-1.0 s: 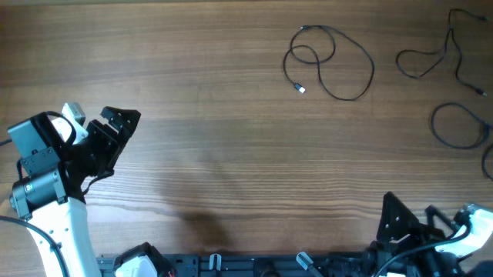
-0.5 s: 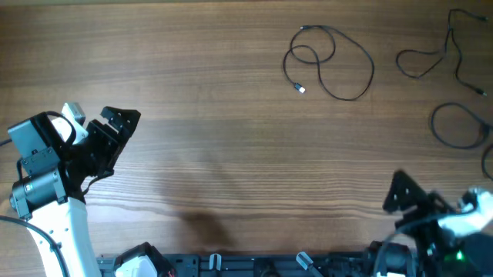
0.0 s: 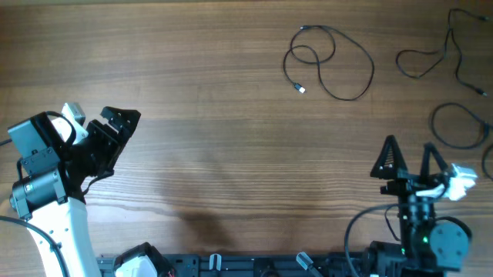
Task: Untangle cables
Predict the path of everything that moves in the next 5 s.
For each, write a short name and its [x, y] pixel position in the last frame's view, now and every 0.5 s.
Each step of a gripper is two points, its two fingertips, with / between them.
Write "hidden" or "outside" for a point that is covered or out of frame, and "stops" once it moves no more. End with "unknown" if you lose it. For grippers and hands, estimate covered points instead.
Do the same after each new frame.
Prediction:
robot's left gripper: [122, 143]/[139, 114] [122, 143]/[139, 114] [122, 143]/[139, 114] [122, 143]/[139, 114] [123, 143]/[142, 115] [144, 147]/[178, 145] [143, 148]/[176, 150] [127, 151]/[159, 141] [142, 145]/[183, 150] stops
robot's right gripper: [390, 136]/[426, 143] [381, 135]/[414, 144] [374, 138]/[415, 144] stops

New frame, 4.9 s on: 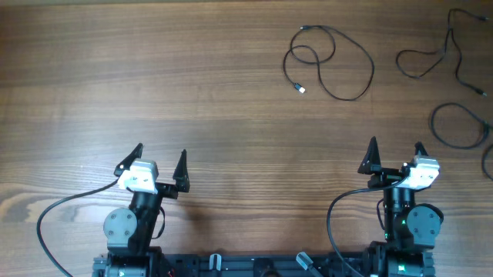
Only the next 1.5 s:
robot's right gripper: [374, 138]/[416, 143] [365, 140]/[409, 141] stops

